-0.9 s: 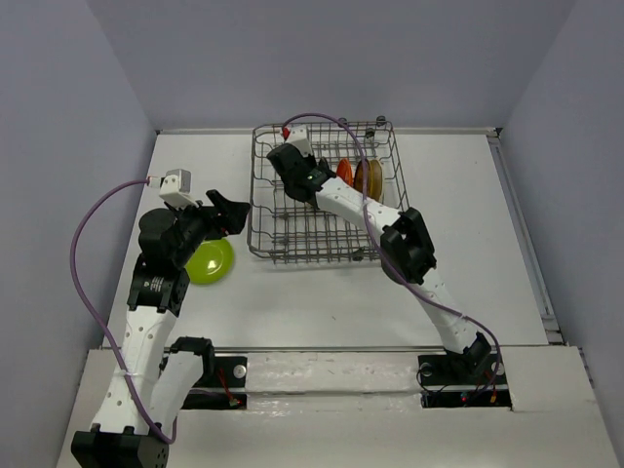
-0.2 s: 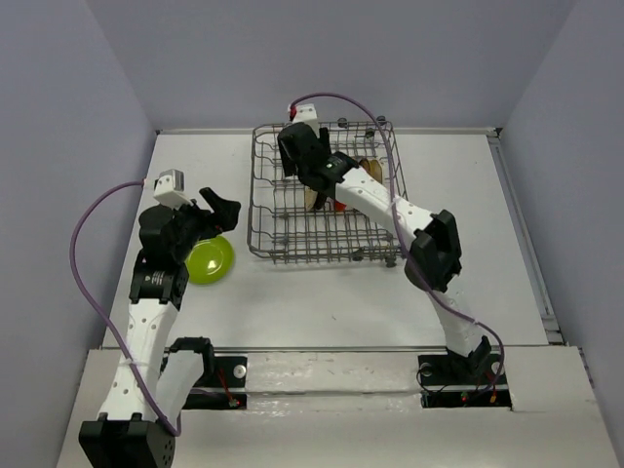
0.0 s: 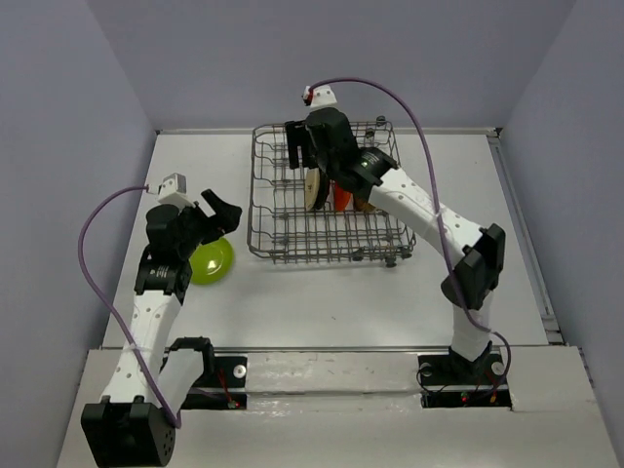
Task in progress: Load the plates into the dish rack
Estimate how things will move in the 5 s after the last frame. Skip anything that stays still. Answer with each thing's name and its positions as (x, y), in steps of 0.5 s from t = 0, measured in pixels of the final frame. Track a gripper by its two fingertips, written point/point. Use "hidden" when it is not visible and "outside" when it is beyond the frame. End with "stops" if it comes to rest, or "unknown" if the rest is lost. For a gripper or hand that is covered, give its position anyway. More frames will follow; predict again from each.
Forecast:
lime green plate: (209, 257) (209, 257) (209, 257) (206, 248) (196, 216) (260, 185) (271, 207) (281, 190) (287, 177) stops
robot's left gripper: (212, 218)/(238, 208) (180, 258)/(199, 233) (174, 280)/(191, 257) (194, 266)/(195, 264) (172, 232)/(172, 232) (228, 189)/(228, 189) (248, 200)/(248, 200) (220, 193)/(244, 191) (215, 201)/(248, 202) (208, 205)/(242, 205) (206, 206)/(240, 205)
robot's right gripper: (292, 149)/(318, 143) (333, 168)/(358, 161) (349, 168)/(373, 163) (345, 168)/(367, 163) (329, 176)/(348, 168) (306, 174)/(318, 159) (265, 184)/(270, 177) (274, 158)/(284, 153) (294, 144)/(305, 140) (283, 151)/(292, 145) (279, 151)/(287, 144)

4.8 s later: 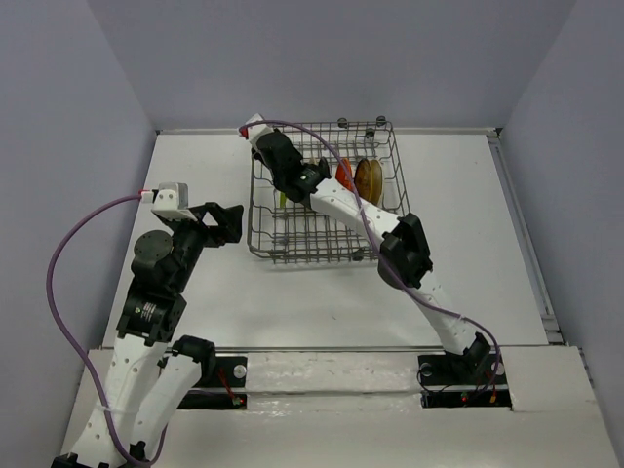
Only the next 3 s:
robot's right gripper: (280, 153)/(288, 146) (281, 152)/(288, 145) (282, 153)/(290, 145) (285, 160)/(292, 153) (283, 165)/(302, 150) (297, 144)/(330, 130) (370, 164)/(409, 160)

